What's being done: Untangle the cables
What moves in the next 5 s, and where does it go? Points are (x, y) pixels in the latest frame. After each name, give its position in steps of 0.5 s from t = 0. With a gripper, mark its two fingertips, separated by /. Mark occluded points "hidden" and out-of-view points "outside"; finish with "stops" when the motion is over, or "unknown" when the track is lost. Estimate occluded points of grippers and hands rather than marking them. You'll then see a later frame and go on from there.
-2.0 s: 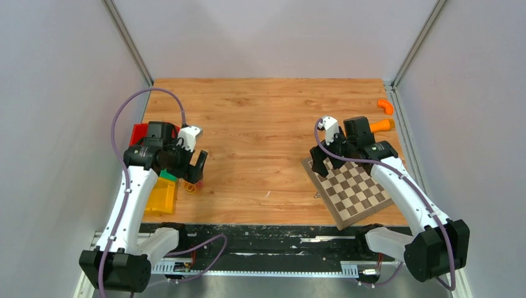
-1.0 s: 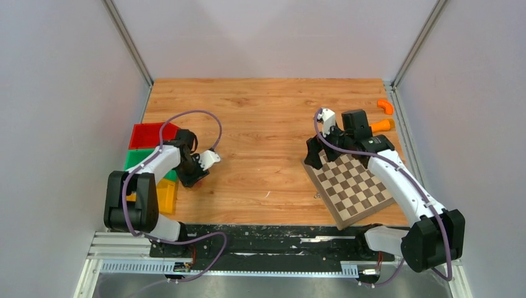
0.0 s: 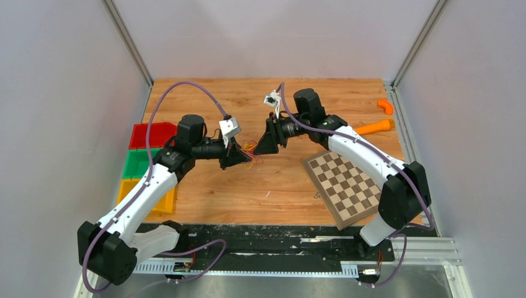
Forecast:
yellow cable: (249, 151) (254, 147) (259, 147) (280, 123) (262, 138) (256, 133) (239, 142) (220, 159) (220, 156) (239, 141) (244, 132)
red cable: (251, 154) (256, 147) (261, 146) (280, 126) (264, 138) (271, 128) (269, 130) (238, 156) (233, 163) (244, 156) (251, 152)
orange cable: (251, 153) (256, 147) (260, 147) (281, 124) (264, 137) (279, 124) (284, 123) (248, 155) (243, 169) (251, 167) (258, 166)
thin pink cable: (253, 156) (257, 148) (262, 147) (280, 129) (265, 140) (283, 124) (288, 121) (251, 154) (241, 167) (250, 163) (258, 164)
robot's left gripper: (251, 158)/(251, 158) (236, 149)/(244, 163) (250, 152)/(251, 153) (228, 151)/(236, 160) (253, 140)/(262, 152) (239, 149)/(239, 149) (206, 161)/(206, 161) (198, 168)/(198, 168) (203, 165)/(203, 165) (227, 137)/(227, 137) (235, 132)/(235, 132)
robot's right gripper: (254, 152)/(257, 146) (261, 143)/(261, 143) (264, 139)/(264, 139) (289, 118)/(289, 118) (271, 133)/(271, 133) (307, 110)/(307, 110) (340, 96)/(341, 96) (362, 83)/(363, 83) (350, 84)/(350, 85) (278, 117)/(287, 110) (246, 135)/(248, 132)

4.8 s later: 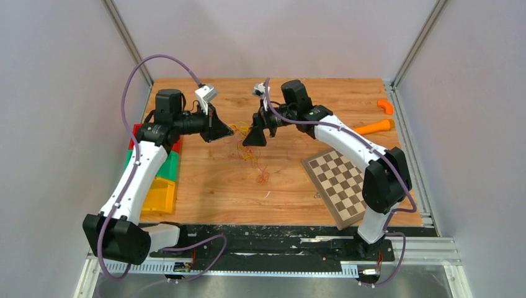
yellow cable: (243, 137) (247, 124) (263, 113) (238, 112) (212, 116) (200, 135) (219, 142) (226, 146) (235, 140) (242, 136) (243, 138)
red cable: (250, 155) (254, 145) (279, 125) (274, 130) (259, 137) (221, 150) (221, 152) (223, 152) (232, 150) (239, 147) (244, 147)
orange cable: (256, 167) (261, 163) (276, 136) (272, 134) (261, 136) (232, 149) (230, 152) (231, 153) (237, 152) (242, 151) (248, 148)
thin pink cable: (256, 165) (262, 163) (282, 142) (280, 143) (276, 145) (267, 151) (268, 153) (269, 152) (272, 151) (275, 151) (278, 150)
robot's left gripper: (234, 132)/(234, 132) (222, 129)/(222, 129) (195, 130)/(195, 130) (164, 110)/(164, 110) (115, 72)/(115, 72) (183, 77)/(183, 77) (244, 104)/(244, 104) (240, 93)/(245, 96) (211, 134)/(222, 150) (226, 153)/(231, 167) (227, 162)/(227, 162)
robot's right gripper: (244, 142)/(250, 129) (257, 121)/(257, 121) (291, 109)/(291, 109) (302, 113)/(302, 113) (329, 131)/(331, 131) (297, 123)/(308, 120) (249, 120)/(253, 102) (243, 114)/(243, 114) (254, 102)/(254, 101) (255, 100)/(255, 100) (280, 86)/(281, 85)

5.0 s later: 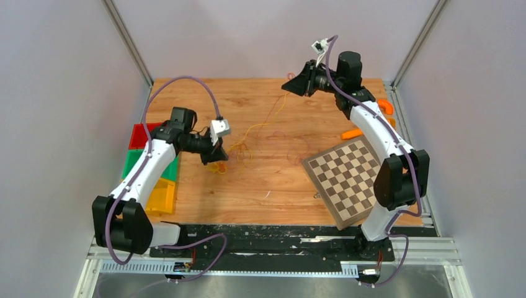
yellow cable: (243, 138) (238, 146) (244, 131) (243, 114) (236, 97) (221, 89) (222, 124) (228, 154) (232, 162) (237, 163) (236, 162)
red cable: (244, 147) (249, 151) (254, 148) (258, 155) (261, 164) (263, 168) (266, 168) (268, 168) (268, 169) (265, 178) (265, 176)
orange cable: (248, 148) (260, 157) (266, 154) (268, 158) (268, 165) (268, 170) (271, 171) (272, 170) (272, 173) (269, 180) (270, 180)
thin pink cable: (278, 150) (278, 151) (276, 150) (273, 155) (270, 163) (270, 167) (272, 167) (275, 166) (276, 169) (273, 175) (274, 174)
robot's left gripper: (229, 159)/(229, 159) (244, 106)/(244, 106) (249, 96)/(249, 96) (244, 80)/(244, 80) (218, 16)/(218, 16) outside (182, 41)/(182, 41) (188, 113)/(203, 113) (227, 162)/(231, 172) (241, 160)/(245, 172) (247, 166)/(248, 169)
robot's right gripper: (281, 87)/(283, 86) (270, 109)/(281, 100) (236, 128)/(244, 113) (243, 141)/(244, 139) (252, 166)/(253, 164) (258, 177)/(258, 176) (262, 176)/(262, 175) (261, 172)/(261, 171) (257, 172)/(257, 172) (251, 179)/(251, 179) (251, 177)/(251, 177)

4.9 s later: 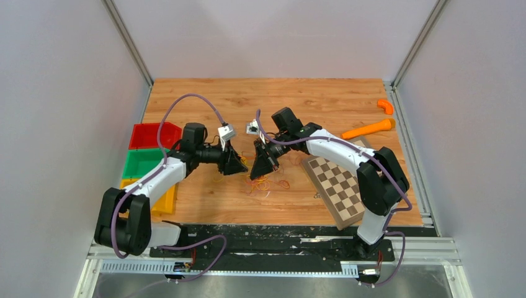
yellow cable: (238, 163) (223, 152) (207, 143) (183, 130) (197, 122) (225, 131) (221, 139) (204, 142) (208, 152) stops
red cable: (265, 179) (264, 161) (266, 149) (258, 140) (258, 139) (273, 148) (279, 155) (278, 159) (275, 162) stops
orange cable: (269, 181) (280, 170) (292, 162) (303, 158) (302, 158) (297, 158) stops
thin pink cable: (273, 175) (280, 167) (288, 158) (294, 153) (292, 158) (289, 163) stops
robot's left gripper: (246, 163)/(248, 170) (216, 143)/(216, 143) (180, 119)/(180, 119) (152, 100)/(152, 100) (165, 95)/(165, 95) (223, 118)/(223, 118) (205, 116)/(205, 116) (197, 140)/(197, 140) (177, 146)/(195, 152) (189, 134)/(206, 137) (202, 155)/(219, 152)
robot's right gripper: (250, 178)/(250, 177) (280, 159)/(280, 158) (294, 153)/(294, 153) (315, 155)/(315, 154) (316, 151)/(324, 149) (257, 141)/(263, 125) (277, 135)/(277, 135) (296, 143)/(297, 142) (296, 149)/(298, 148) (291, 153)/(302, 146) (291, 154)/(303, 146)

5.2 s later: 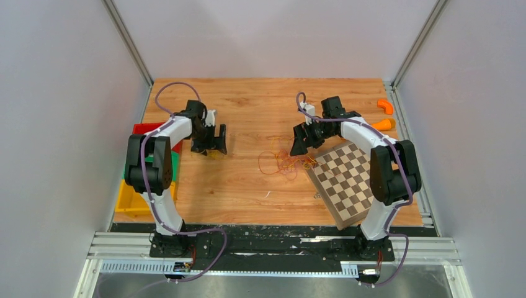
yellow cable: (209, 152) (214, 151) (186, 136) (166, 130) (158, 136) (151, 156) (146, 188) (148, 189) (144, 181) (145, 187) (147, 191)
robot's left gripper: (209, 154)/(227, 153) (216, 152)/(220, 153) (211, 133)/(211, 133) (174, 122)/(174, 122) (155, 132)/(155, 132) (146, 156)/(146, 156) (146, 192)/(146, 192) (146, 200)/(146, 200) (133, 178)/(133, 178) (146, 189)/(146, 189) (154, 184)/(154, 184)
robot's right gripper: (291, 154)/(303, 147) (291, 154)/(303, 147) (291, 155)/(302, 148) (290, 155)/(302, 148) (290, 156)/(302, 149) (291, 160)/(302, 153) (290, 163)/(301, 155) stops

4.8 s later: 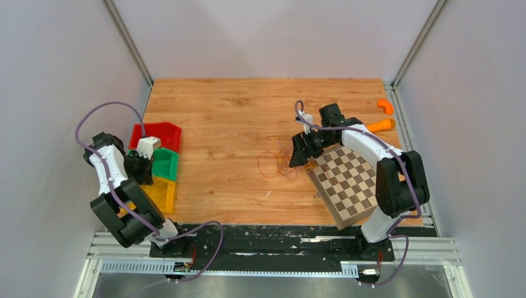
red cable: (273, 164) (273, 164) (273, 164) (273, 164) (273, 164) (274, 165) (244, 117) (189, 69) (165, 76) (146, 98) (125, 106)
orange cable: (296, 161) (296, 161) (296, 161) (296, 161) (296, 161) (296, 162) (289, 168) (288, 171) stops
robot's left gripper: (153, 183)/(153, 183) (146, 192)/(148, 193) (131, 160)/(151, 174) (224, 138)/(235, 153) (260, 146)/(268, 152) (262, 160)/(262, 160) (220, 87)/(220, 87) (156, 21)/(156, 21) (139, 47)/(139, 47) (127, 73)/(127, 73) (104, 87)/(104, 87)
robot's right gripper: (290, 166)/(301, 158) (290, 166)/(301, 159) (290, 164)/(301, 156) (290, 159)/(304, 151) (294, 163)/(304, 157) (290, 163)/(300, 158) (287, 163)/(292, 160) (287, 163)/(292, 160) (285, 167)/(298, 158) (286, 157)/(300, 146) (287, 158)/(301, 148)

